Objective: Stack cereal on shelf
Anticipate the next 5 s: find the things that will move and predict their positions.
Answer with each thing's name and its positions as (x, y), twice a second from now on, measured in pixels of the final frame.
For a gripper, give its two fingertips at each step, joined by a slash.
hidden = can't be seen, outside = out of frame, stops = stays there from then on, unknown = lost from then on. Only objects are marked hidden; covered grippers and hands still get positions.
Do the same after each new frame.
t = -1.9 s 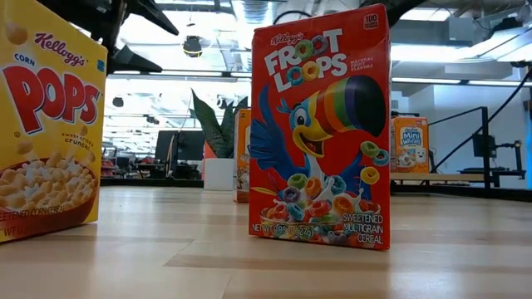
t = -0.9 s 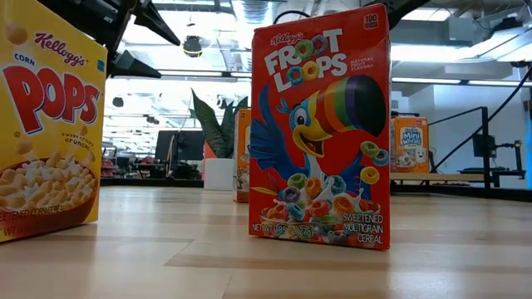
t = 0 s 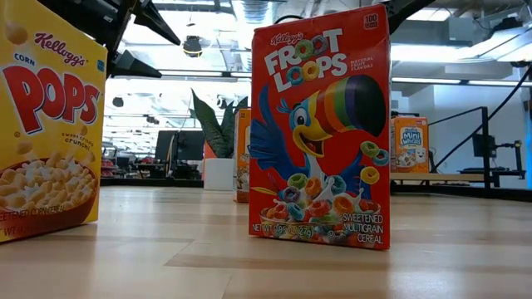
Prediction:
orange cereal box: (264, 155) (264, 155) (264, 155) (264, 155) (264, 155) (266, 155) (269, 155) (273, 155) (276, 155) (272, 155) (271, 184)
left gripper: (161, 76)/(180, 44) (161, 76)/(180, 44) (159, 74)/(168, 28) (160, 76)/(164, 26) (161, 82)/(166, 35) (159, 86)/(164, 41) (156, 90)/(161, 48) (156, 92)/(162, 52) (157, 92)/(164, 54) stops
right gripper: (346, 63)/(332, 38) (344, 65)/(331, 40) (330, 78)/(311, 55) (313, 93)/(289, 76) (301, 111)/(270, 99) (291, 125)/(257, 115) (282, 136)/(247, 126) (275, 140)/(250, 132) (270, 141)/(256, 135) (283, 135)/(254, 127) (299, 130)/(264, 123)

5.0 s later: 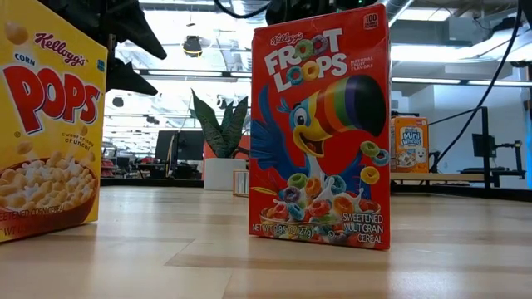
orange cereal box: (271, 184) (271, 184) (271, 184) (270, 184) (256, 186) (243, 180) (239, 183) (237, 187) stops
left gripper: (158, 93)/(166, 57) (191, 125)/(206, 109) (231, 161)/(250, 154) (241, 167)/(259, 161) (227, 169)/(232, 165) (215, 156)/(218, 153) (212, 148)/(215, 144) (202, 154)/(205, 149) (199, 159)/(202, 155) (195, 154)/(199, 150) (193, 169)/(199, 161)
right gripper: (299, 130)/(264, 123) (313, 109)/(279, 100) (333, 93)/(301, 85) (328, 93)/(296, 85) (322, 96)/(290, 87) (319, 96)/(286, 87) (318, 95)/(285, 87) (318, 95)/(285, 86) (318, 95)/(285, 86) (318, 95)/(285, 86) (314, 101)/(282, 93)

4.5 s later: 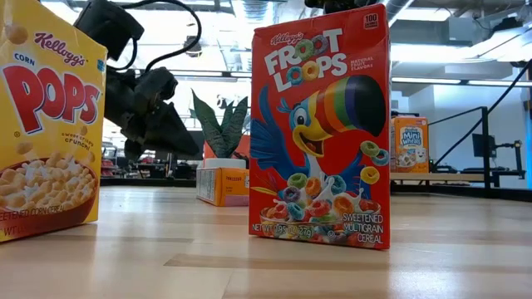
orange cereal box: (237, 187) (234, 187) (231, 187) (228, 187) (232, 187) (236, 187) (236, 187) (244, 164) (271, 171) stops
left gripper: (195, 154)/(199, 150) (193, 169)/(199, 161) (191, 183)/(199, 172) (190, 198)/(199, 183) (192, 185)/(200, 174) (196, 179)/(202, 170) (196, 179)/(202, 170) (200, 180)/(205, 174) (202, 178)/(207, 171) (202, 182)/(209, 169) (194, 192)/(203, 174)
right gripper: (318, 95)/(285, 86) (314, 101)/(282, 93) (310, 108)/(280, 100) (306, 115)/(277, 106) (309, 110)/(290, 102) (322, 125)/(316, 118) (322, 159)/(317, 153) (322, 182)/(317, 176) (326, 179)/(320, 172) (315, 151)/(305, 143) (297, 138)/(278, 131)

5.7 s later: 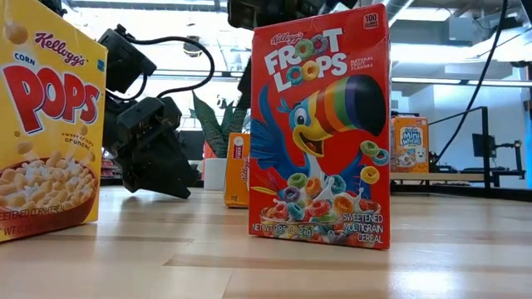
orange cereal box: (271, 171) (271, 171) hidden hidden hidden hidden hidden (353, 179) (361, 183) hidden hidden
left gripper: (188, 198)/(198, 179) (188, 198)/(197, 180) (188, 198)/(196, 180) (193, 194)/(200, 177) (217, 174)/(223, 162) (241, 155)/(246, 146) (256, 143)/(259, 137) (256, 143)/(259, 137) (258, 137)/(261, 131) (272, 123)/(276, 116) (305, 169)/(308, 161)
right gripper: (278, 149)/(251, 143) (284, 162)/(262, 156) (302, 172)/(288, 166) (336, 156)/(323, 150) (350, 151)/(340, 144) (363, 146)/(357, 139) (374, 152)/(371, 144) (381, 174)/(378, 165) (402, 213)/(397, 203) (382, 205)/(380, 196) (381, 203)/(379, 194)

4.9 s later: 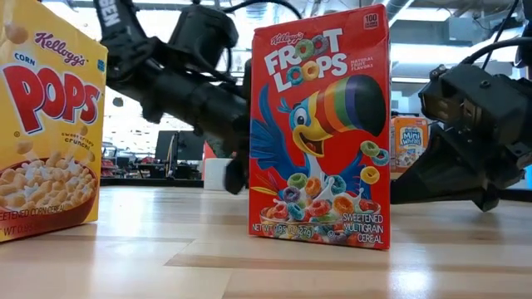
left gripper: (305, 168)/(308, 160) (306, 172)/(309, 164) (296, 172)/(299, 163) (278, 168)/(282, 160) (268, 168)/(271, 160) (268, 172)/(272, 164) (269, 175)/(272, 168) (269, 176)/(272, 169) (267, 180)/(271, 172) stops
right gripper: (380, 203)/(378, 194) (386, 202)/(383, 192) (383, 195)/(380, 185) (374, 184)/(371, 175) (363, 159)/(360, 150) (350, 112)/(346, 104) (336, 87)/(329, 79) (316, 149)/(303, 145) (317, 168)/(300, 163) stops

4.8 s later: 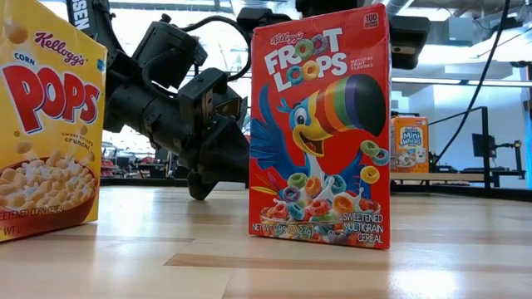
right gripper: (318, 165)/(299, 159) (321, 173)/(303, 167) (323, 179)/(307, 174) (325, 179)/(308, 173) (325, 178)/(309, 172) (320, 172)/(305, 167) (317, 180)/(302, 174) (316, 187)/(301, 180) (318, 160)/(300, 153) (320, 133)/(299, 125) (329, 132)/(308, 124)

